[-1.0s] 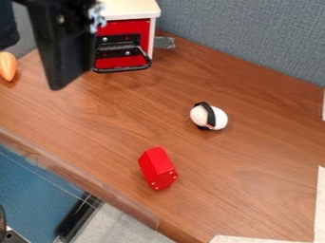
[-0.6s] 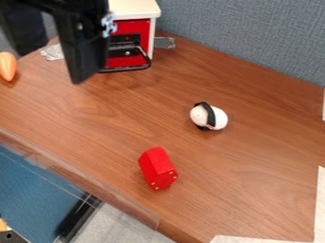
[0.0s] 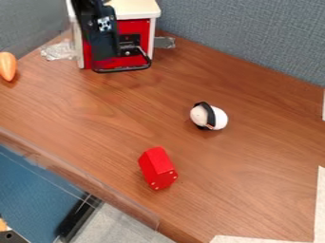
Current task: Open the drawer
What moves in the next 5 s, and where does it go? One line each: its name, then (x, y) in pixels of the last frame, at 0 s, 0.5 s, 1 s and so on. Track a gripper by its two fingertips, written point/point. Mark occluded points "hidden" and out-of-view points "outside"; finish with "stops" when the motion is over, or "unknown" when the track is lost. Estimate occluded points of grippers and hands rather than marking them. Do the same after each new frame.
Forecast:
red drawer with black handle: (115, 39) (115, 39) (115, 39) (115, 39) (115, 39) (115, 39) (118, 44) (121, 54) (122, 62) (123, 67) (123, 68)
black robot gripper: (104, 59)/(93, 49) (122, 74)/(117, 65) (129, 77)/(125, 68) (137, 81)/(133, 72) (137, 83)/(130, 78) (136, 86)/(126, 83) (141, 88)/(131, 85) (146, 102)/(135, 98) (145, 117)/(135, 111) (146, 124)/(136, 120) (146, 116)/(137, 115)

